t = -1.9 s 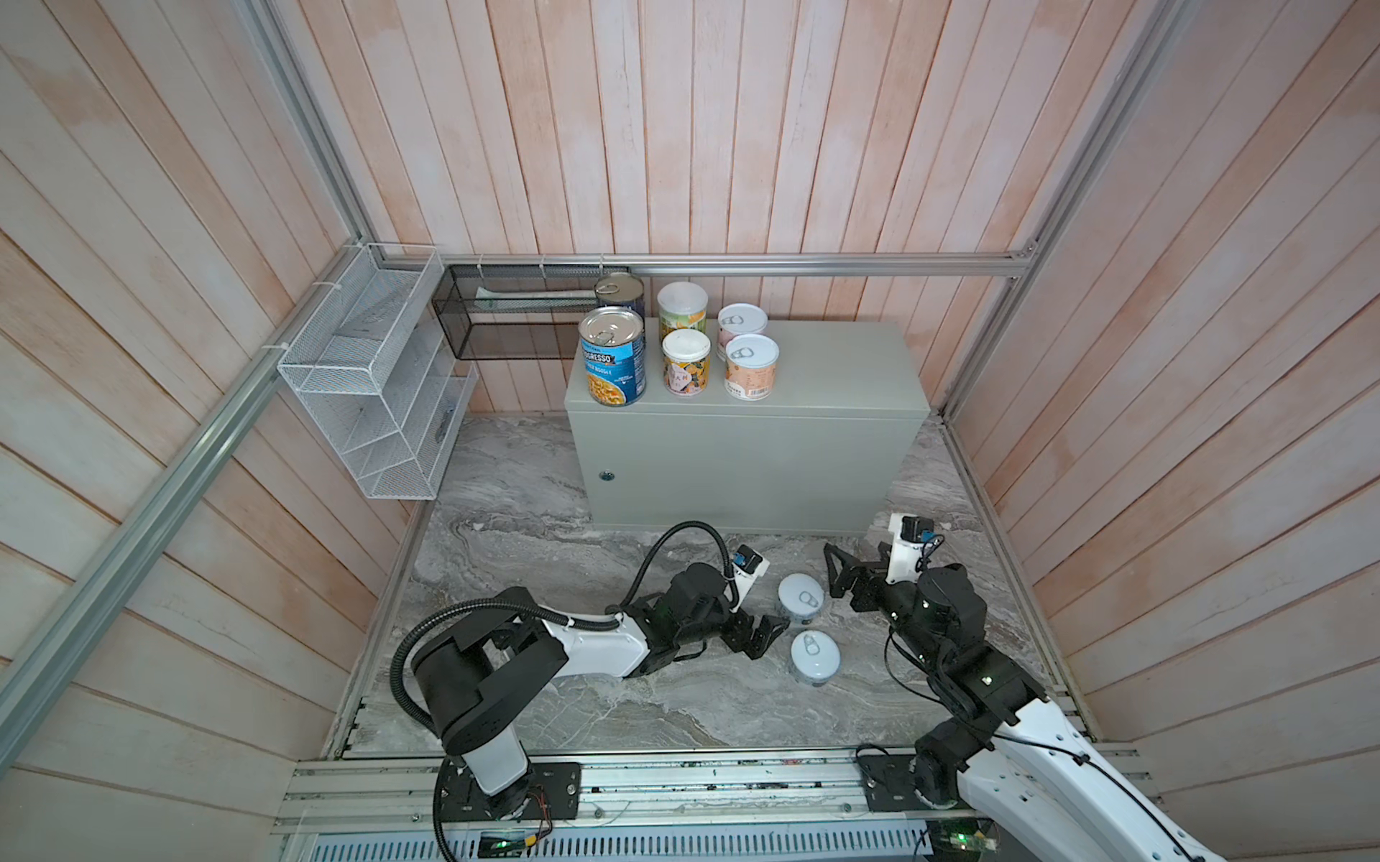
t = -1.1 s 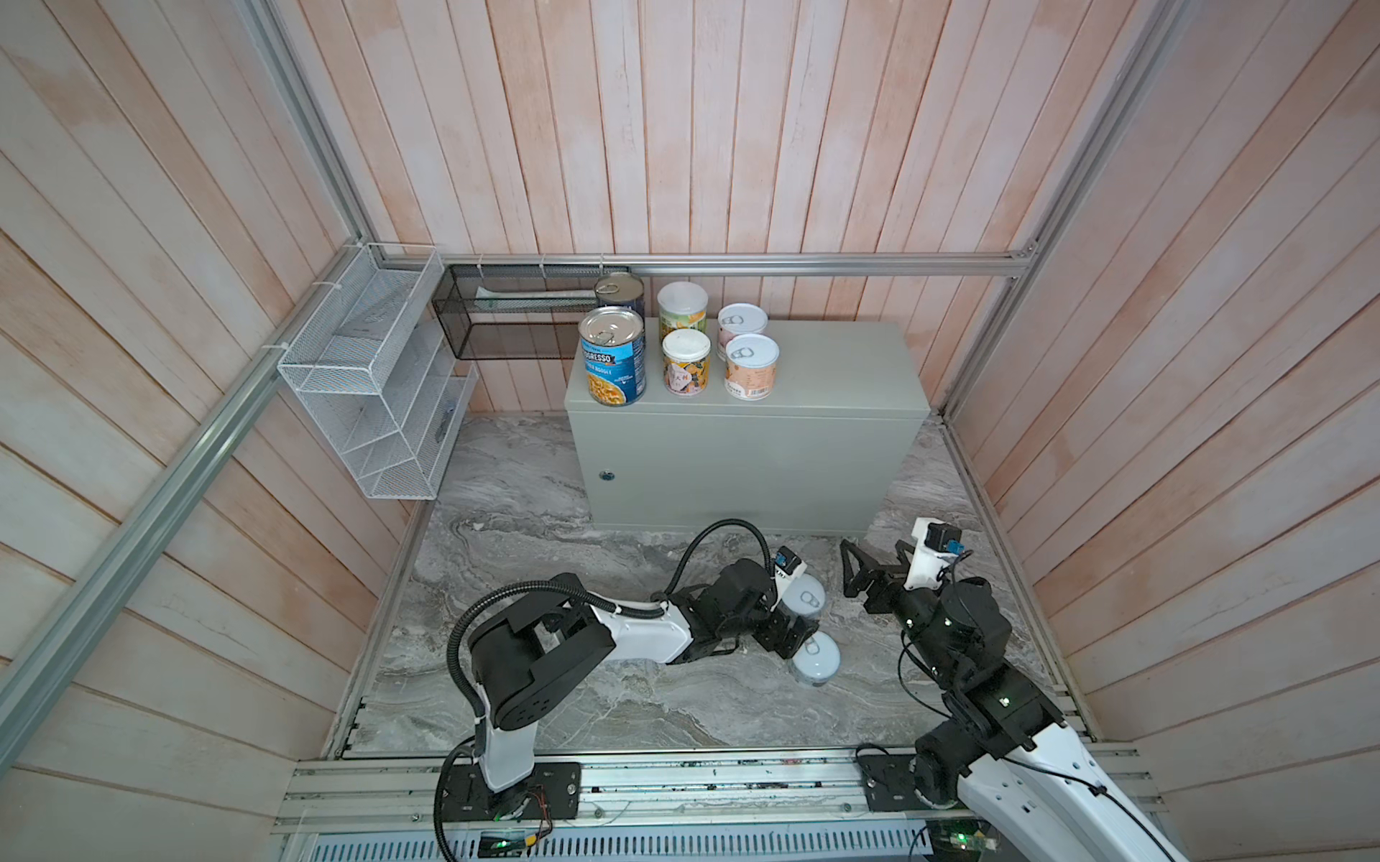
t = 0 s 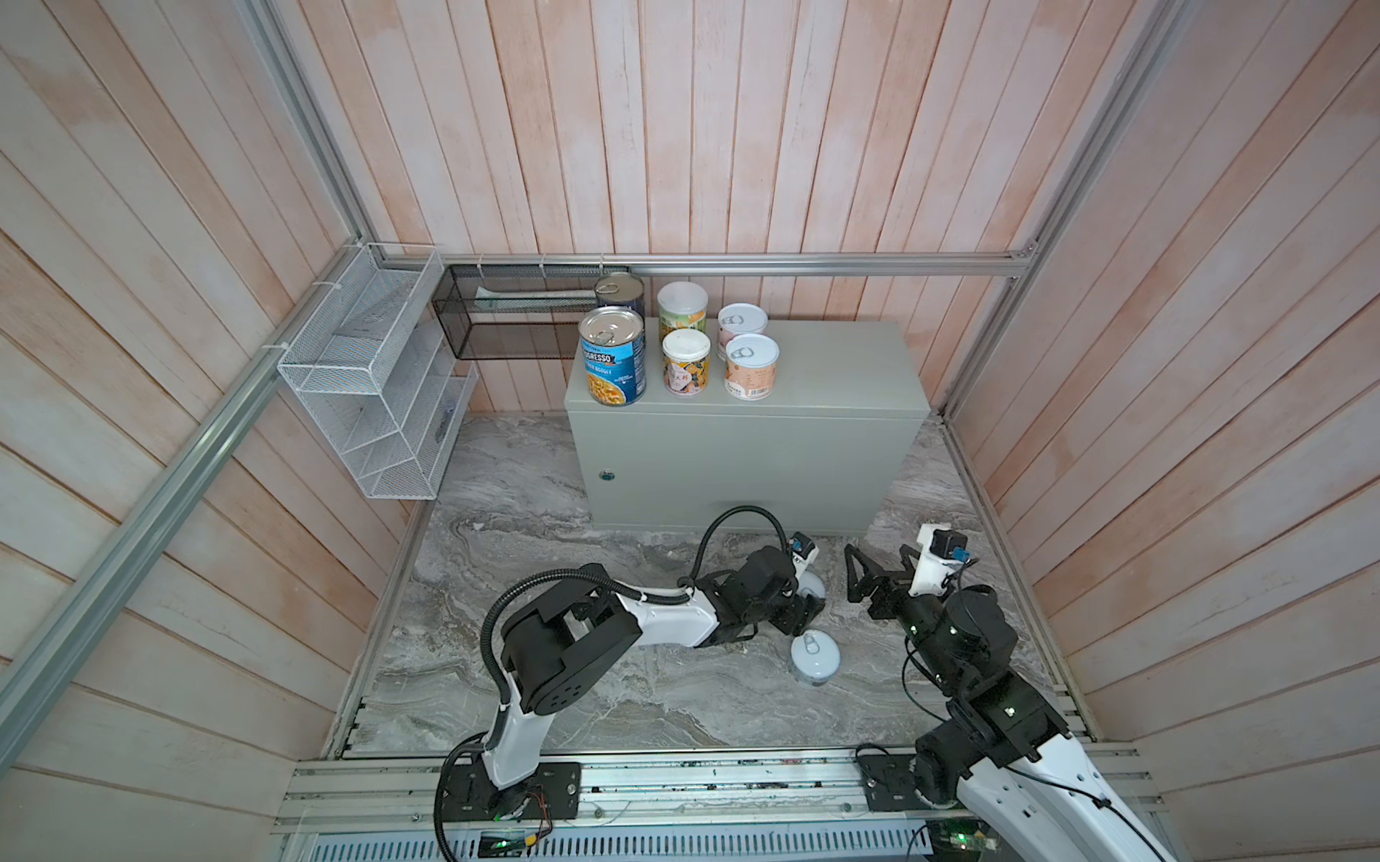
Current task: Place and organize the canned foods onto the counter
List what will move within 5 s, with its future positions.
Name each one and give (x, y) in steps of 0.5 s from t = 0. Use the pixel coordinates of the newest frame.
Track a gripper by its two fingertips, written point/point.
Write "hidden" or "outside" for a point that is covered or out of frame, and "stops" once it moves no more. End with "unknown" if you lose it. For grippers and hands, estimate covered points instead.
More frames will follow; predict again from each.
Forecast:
white can with pull-tab lid: (802, 595) (795, 596) (767, 593) (733, 581) (729, 578) (736, 575) (743, 572) (750, 572) (753, 573) (756, 571) (764, 567)
robot's left gripper: (790, 584)/(821, 606) (788, 583)/(819, 607) (758, 579)/(790, 603) (716, 569)/(751, 585) (703, 550)/(739, 562) (716, 553)/(750, 568) (733, 554)/(763, 571) (743, 560)/(773, 579) (745, 560)/(775, 578) (743, 558)/(775, 577) (734, 550)/(775, 574)
robot's right gripper: (848, 547)/(901, 549) (846, 551)/(898, 553) (826, 553)/(875, 551) (793, 553)/(834, 545) (766, 576)/(803, 555) (743, 597)/(775, 563) (741, 596)/(773, 560) (737, 592)/(765, 558) (736, 589)/(761, 558) (736, 588)/(759, 558) (742, 576)/(769, 552)

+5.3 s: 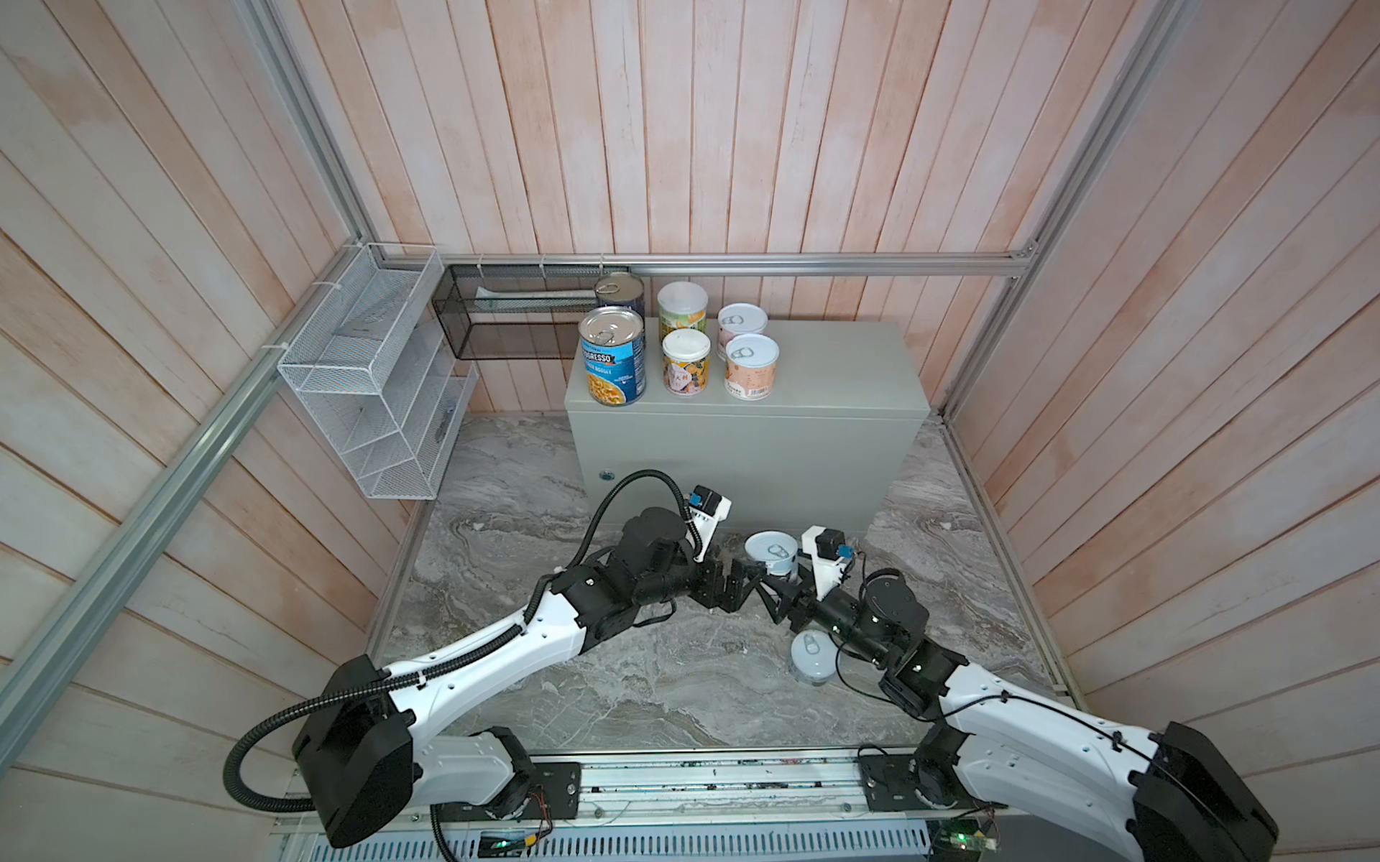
white can with pull-tab lid: (770, 565) (798, 546) (830, 500) (849, 469) (850, 427) (855, 375) (841, 333) (822, 309) (814, 308) (811, 305) (803, 317)
robot's left gripper: (720, 550)/(764, 573) (674, 548)/(721, 566) (671, 571)/(714, 594) stops
robot's right gripper: (750, 572)/(778, 550) (775, 560)/(808, 540) (805, 501)/(844, 486) (819, 471)/(860, 462) (829, 416)/(872, 409) (824, 377)/(867, 370) (809, 334)/(852, 324) (790, 310)/(832, 299) (784, 310)/(823, 301) (783, 301)/(821, 295) (777, 313)/(813, 308)

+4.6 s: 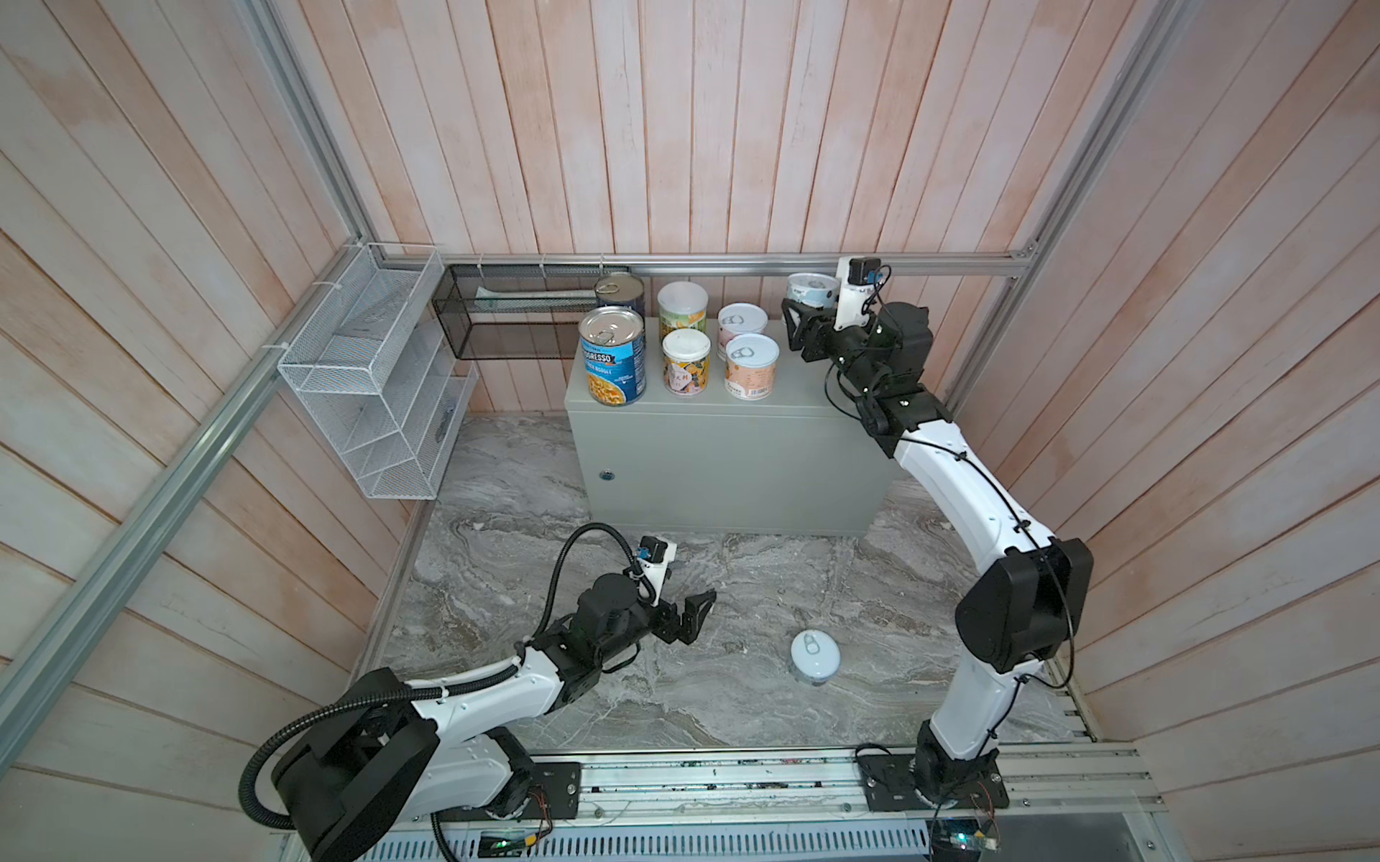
robot's left gripper: (671, 572)/(714, 596) (671, 574)/(714, 597) (672, 574)/(715, 598) (672, 575)/(716, 598) (674, 575)/(717, 600) (682, 577)/(724, 604) (755, 590)/(795, 629) (779, 618)/(817, 659) (796, 633)/(833, 681) (795, 630)/(833, 678) (800, 630)/(832, 670)
robot's right gripper: (782, 302)/(820, 296) (777, 315)/(813, 310) (781, 308)/(832, 303) (823, 318)/(881, 315) (845, 429)/(899, 425) (841, 506)/(888, 506) (859, 530)/(907, 538) (877, 541)/(925, 555) stops

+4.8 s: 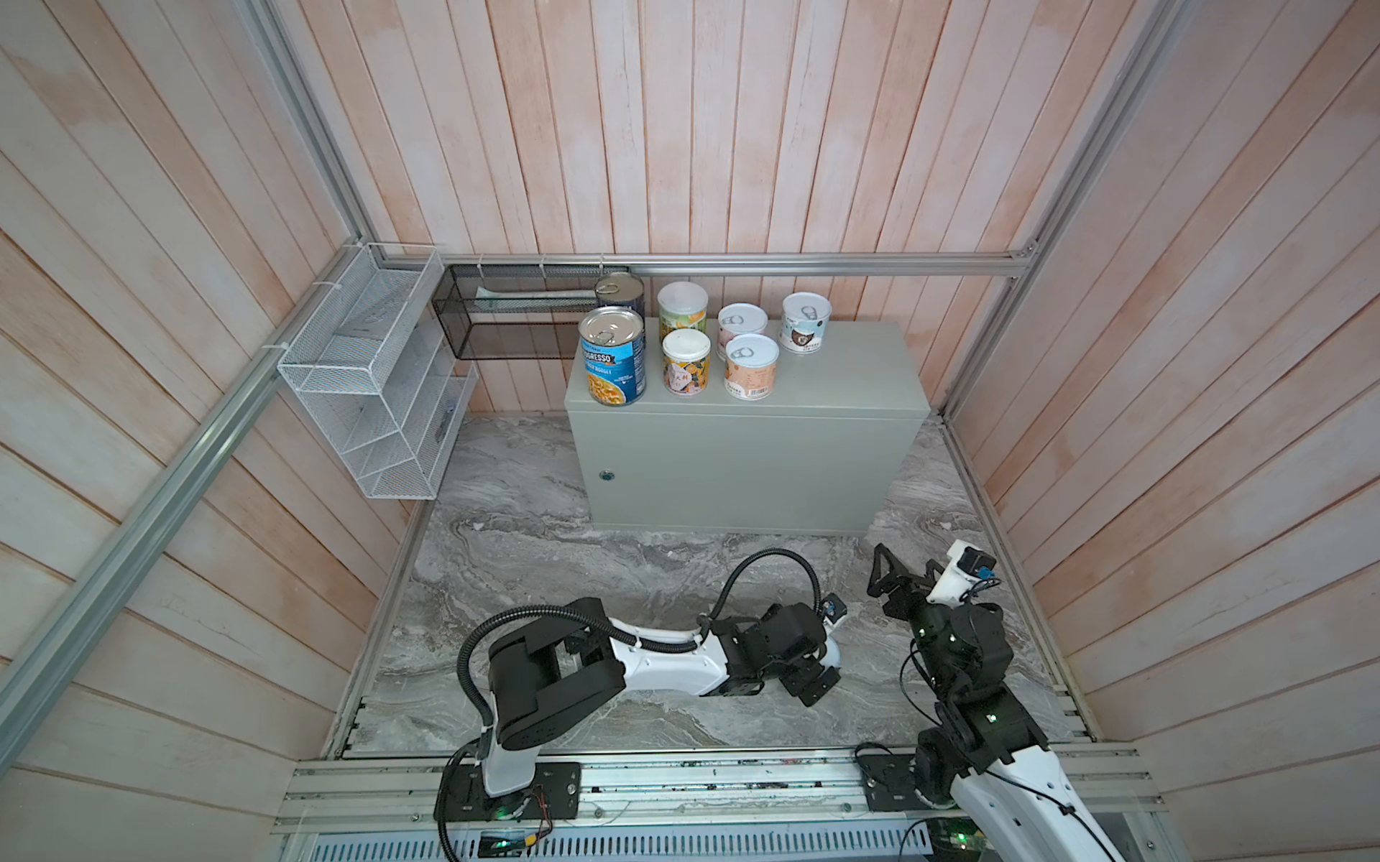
white can with pull-tab lid: (815, 659) (803, 638) (782, 617) (738, 591) (710, 577) (712, 575) (727, 575) (733, 575) (737, 578) stops
robot's left gripper: (796, 627)/(834, 674) (799, 628)/(828, 663) (772, 595)/(804, 621) (729, 575)/(764, 596) (699, 565)/(735, 581) (698, 560)/(734, 576) (712, 560)/(747, 575) (719, 560)/(754, 573) (726, 567)/(760, 579) stops
robot's right gripper: (880, 547)/(928, 562) (880, 548)/(928, 565) (868, 550)/(915, 564) (831, 558)/(873, 563) (781, 577)/(818, 564) (747, 606)/(776, 572) (741, 604)/(770, 567) (729, 606)/(757, 570) (728, 599)/(758, 563) stops

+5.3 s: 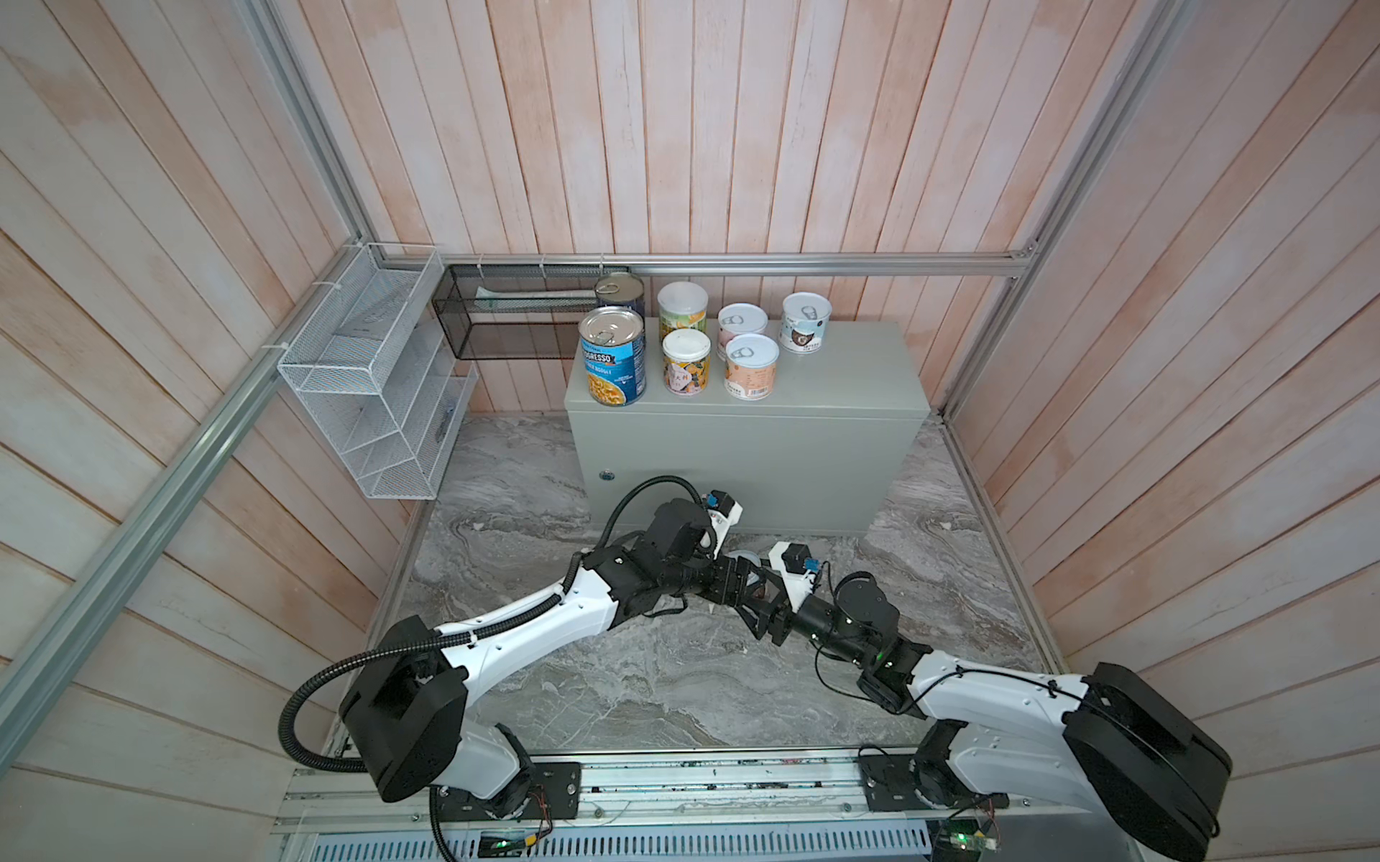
white can with pull-tab lid: (744, 580) (750, 578) (759, 575) (783, 556) (808, 537) (832, 517) (860, 457) (864, 397) (842, 363) (822, 360) (810, 358)
robot's left gripper: (731, 567)/(765, 581) (732, 563)/(774, 578) (731, 563)/(776, 578) (699, 555)/(746, 568) (659, 553)/(708, 563) (642, 562)/(691, 577) stops
robot's right gripper: (726, 593)/(751, 563) (730, 586)/(756, 559) (743, 579)/(774, 559) (754, 569)/(787, 552) (779, 549)/(816, 535) (814, 516)/(855, 505) (838, 457)/(883, 453) (858, 380)/(903, 379) (806, 362)/(846, 355) (786, 353)/(836, 341) (806, 344)/(864, 329)

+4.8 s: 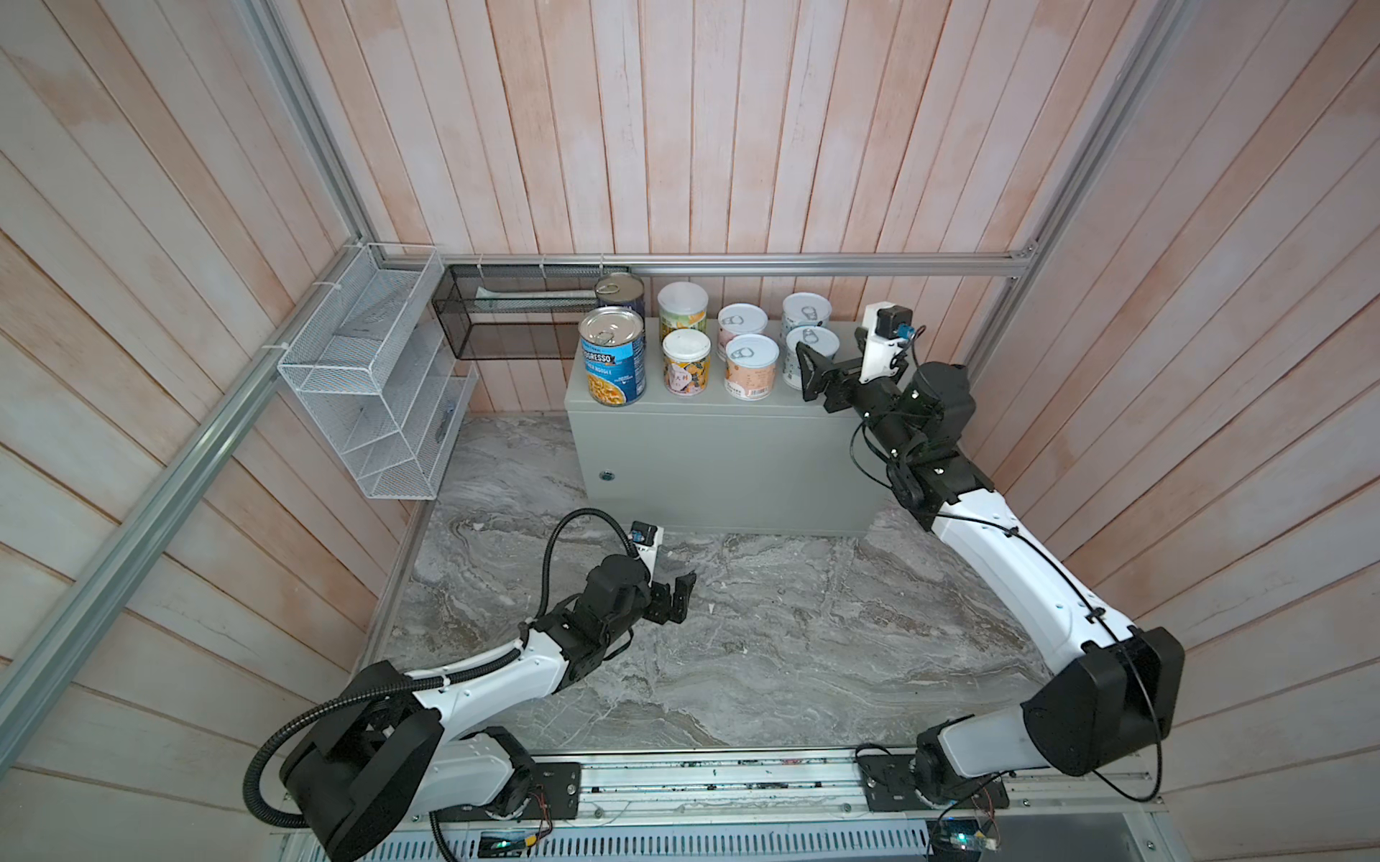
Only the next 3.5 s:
robot's left gripper: (645, 562)/(694, 578) (644, 562)/(692, 577) (605, 540)/(657, 547) (529, 515)/(584, 508) (493, 523)/(545, 512) stops
robot's right gripper: (796, 346)/(852, 332) (837, 390)/(899, 380) (887, 498)/(948, 512) (913, 516)/(969, 537) (908, 512)/(963, 532) (895, 524)/(951, 539) stops

